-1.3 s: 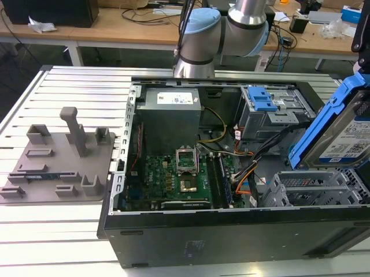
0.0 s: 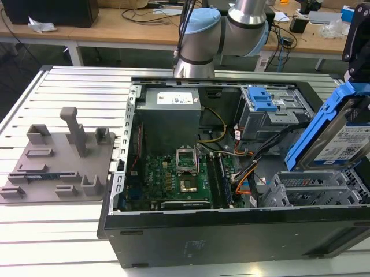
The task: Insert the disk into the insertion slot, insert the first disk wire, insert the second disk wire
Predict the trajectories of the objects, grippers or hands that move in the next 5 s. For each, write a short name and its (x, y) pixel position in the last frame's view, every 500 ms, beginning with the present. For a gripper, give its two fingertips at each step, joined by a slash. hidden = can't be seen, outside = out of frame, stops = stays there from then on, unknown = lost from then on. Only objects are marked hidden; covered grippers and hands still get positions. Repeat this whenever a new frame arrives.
hard disk in blue caddy: (346, 130) (344, 132) (343, 135) (341, 138) (339, 139) (338, 141) (337, 143) (336, 145) (335, 147) (334, 149) (332, 152)
gripper: (349, 100)/(362, 115) (348, 102)/(361, 118) (346, 105)/(358, 121) (344, 108)/(356, 123) (343, 110)/(355, 125) (341, 112)/(352, 128) (340, 115)/(351, 130) (339, 117)/(350, 132) (338, 119)/(349, 134) (338, 121)/(348, 136) (336, 124)/(346, 139)

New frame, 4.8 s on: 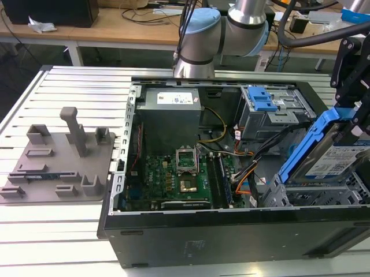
hard disk in blue caddy: (334, 151) (330, 155) (326, 159) (323, 164) (317, 171) (301, 192) (298, 196) stops
gripper: (336, 123)/(347, 138) (334, 126)/(344, 142) (330, 132)/(339, 147) (325, 138)/(334, 153) (321, 143)/(330, 159) (319, 141)/(331, 164) stops

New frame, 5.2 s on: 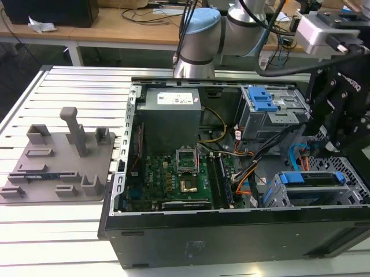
gripper: (312, 133)/(324, 153) (306, 124)/(317, 142) (307, 126)/(317, 144) (305, 126)/(315, 143) (303, 120)/(313, 134) (315, 119)/(326, 133) (318, 121)/(329, 135) (320, 123)/(331, 137) (319, 125)/(329, 139) (331, 130)/(342, 143) (334, 130)/(346, 141)

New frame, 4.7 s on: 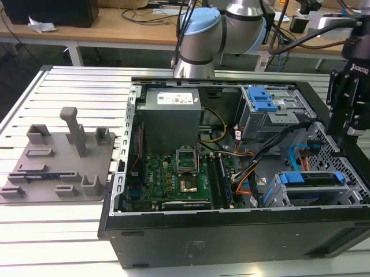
gripper: (335, 132)/(347, 144) (329, 129)/(340, 139) (323, 130)/(334, 140) (323, 131)/(334, 140) (320, 133)/(331, 142) (319, 132)/(330, 142) (319, 133)/(327, 141) (315, 135)/(323, 143) (312, 135)/(320, 142) stops

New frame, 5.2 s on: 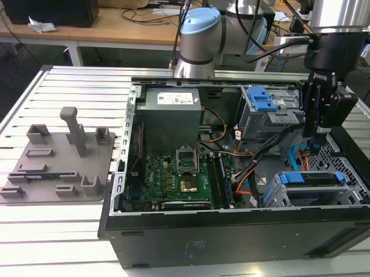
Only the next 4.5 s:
gripper: (311, 135)/(320, 142) (311, 135)/(320, 143) (314, 139)/(316, 140) (314, 139)/(316, 140) (315, 139)/(317, 140) (318, 141)/(320, 142) (321, 143)/(323, 145) (317, 142)/(319, 144) (320, 147)/(322, 149) (323, 150)/(325, 153)

